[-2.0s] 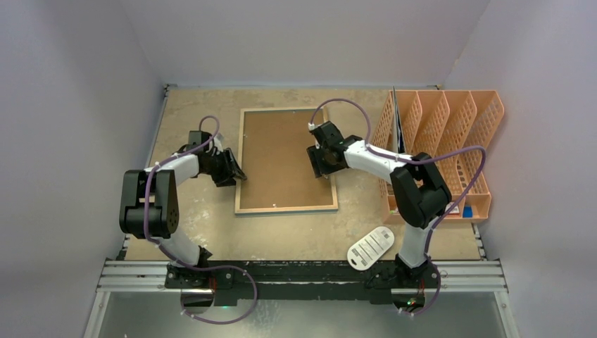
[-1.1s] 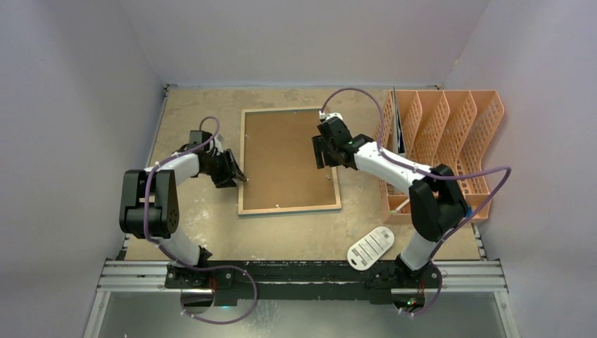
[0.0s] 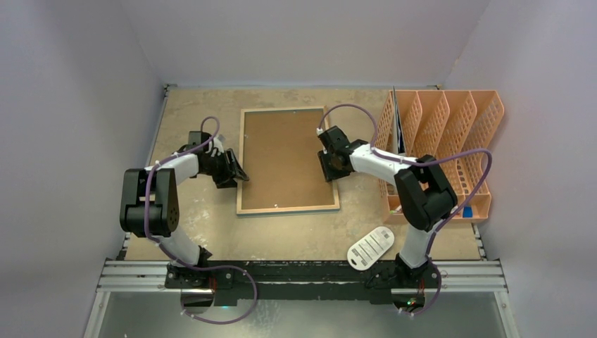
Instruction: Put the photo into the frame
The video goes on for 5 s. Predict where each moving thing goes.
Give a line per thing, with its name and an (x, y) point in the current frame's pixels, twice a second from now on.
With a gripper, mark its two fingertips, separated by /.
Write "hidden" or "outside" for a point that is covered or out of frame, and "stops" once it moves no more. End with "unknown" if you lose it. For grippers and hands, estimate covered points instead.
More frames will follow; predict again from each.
robot's left gripper: (239, 184)/(249, 178) (239, 184)/(248, 178) (239, 184)/(248, 178) (240, 184)/(248, 179) (241, 184)/(249, 179) (240, 184)/(249, 180) (240, 184)/(249, 180) (240, 184)/(249, 180) (241, 184)/(249, 179) (239, 183)/(248, 179) (220, 180)/(239, 172)
robot's right gripper: (327, 180)/(334, 177) (325, 177)/(334, 175) (328, 176)/(333, 175) (328, 176)/(334, 174) (327, 176)/(333, 174) (325, 177)/(333, 174) (327, 177)/(333, 174) (328, 176)/(333, 174) (328, 175)/(333, 173) (326, 176)/(330, 174) (309, 162)/(323, 158)

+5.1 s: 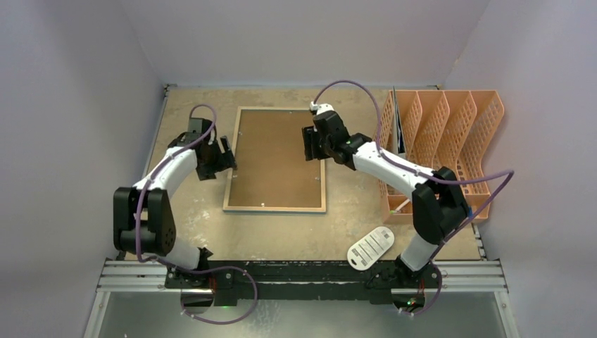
robot's left gripper: (216, 176)/(236, 168) (229, 193)/(247, 184) (243, 215)/(258, 206) (242, 215)/(258, 204) (226, 202)/(240, 188) (203, 187)/(222, 174) (205, 171)/(223, 164) (221, 185)/(231, 180) (233, 199)/(242, 193) (207, 192)/(221, 181) (204, 196)/(219, 184)
robot's right gripper: (307, 152)/(322, 149) (295, 102)/(309, 102) (302, 95)/(314, 96) (296, 106)/(308, 105) (299, 123)/(311, 121) (308, 113)/(322, 113) (294, 132)/(307, 132) (280, 140)/(290, 140) (252, 152)/(264, 151) (235, 159)/(249, 157) (233, 160)/(246, 156)

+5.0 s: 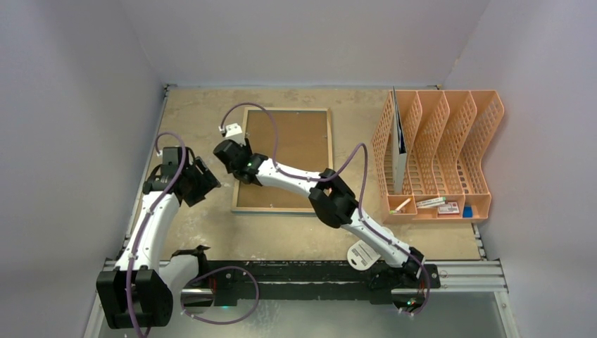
blue-edged wooden picture frame: (285, 160) (288, 162) (290, 163) (291, 165) (291, 165) (288, 160) (285, 156) (285, 153) (276, 150) (267, 147) (266, 148)
robot's left gripper: (204, 196)/(219, 184) (211, 198)/(224, 187) (217, 200)/(230, 189) (221, 204)/(234, 193) (228, 198)/(241, 187) (237, 181)/(247, 173) (242, 181)/(248, 174) (244, 177)/(246, 174) (232, 162)/(237, 159) (222, 140)/(227, 138) (235, 139)/(241, 138)
robot's right gripper: (234, 161)/(245, 157) (240, 165)/(244, 163) (244, 172)/(248, 171) (246, 172)/(246, 172) (244, 165)/(244, 165) (240, 154)/(240, 154) (238, 154)/(238, 154) (239, 150)/(242, 150) (236, 121)/(254, 123) (242, 113)/(266, 115) (240, 95)/(265, 100)

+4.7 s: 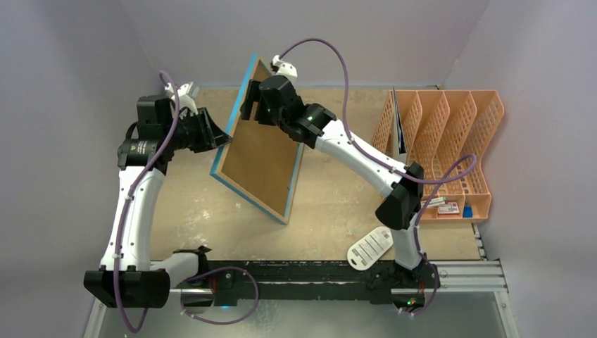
blue-edged wooden picture frame: (262, 146) (270, 151) (274, 152) (282, 156) (298, 172) (308, 182) (308, 182) (308, 182) (308, 182) (303, 178) (292, 169)
robot's left gripper: (226, 139)/(231, 138) (237, 139)/(243, 139) (240, 139)/(245, 140) (245, 139)/(251, 140) (253, 135)/(264, 140) (239, 165)/(256, 159) (230, 189)/(247, 181) (230, 191)/(246, 182) (232, 196)/(247, 187) (243, 188)/(256, 180) (255, 171)/(259, 168)
robot's right gripper: (244, 107)/(268, 111) (244, 102)/(270, 106) (252, 108)/(272, 110) (262, 105)/(273, 106) (272, 120)/(278, 121) (280, 127)/(285, 128) (255, 163)/(267, 162) (257, 172)/(267, 171) (261, 173)/(261, 173) (257, 166)/(257, 166) (246, 148)/(248, 148)

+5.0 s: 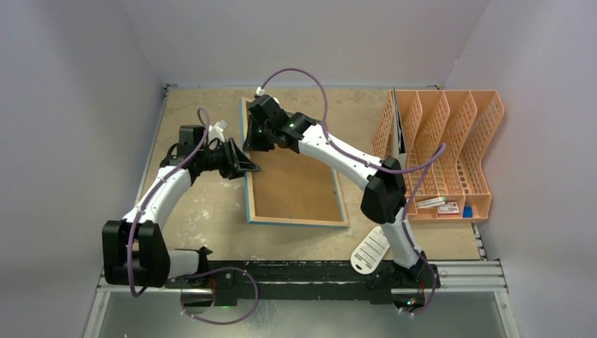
blue-edged wooden picture frame: (291, 168) (265, 153) (227, 129) (242, 129) (253, 129) (256, 130) (270, 134) (269, 150) (267, 161) (269, 168) (270, 168)
robot's left gripper: (255, 171)/(258, 168) (233, 144)/(238, 142) (212, 109)/(219, 109) (236, 110)/(243, 112) (253, 114)/(260, 116) (257, 115)/(264, 118) (262, 120)/(285, 129) (258, 108)/(282, 116) (217, 148)/(238, 141) (207, 166)/(227, 158) (202, 153)/(222, 144)
robot's right gripper: (245, 147)/(249, 147) (266, 101)/(280, 106) (274, 107)/(286, 110) (272, 105)/(286, 109) (273, 98)/(290, 108) (262, 84)/(277, 96) (269, 101)/(282, 110) (295, 132)/(305, 137) (295, 147)/(304, 150) (301, 150)/(319, 154) (315, 134)/(336, 138)

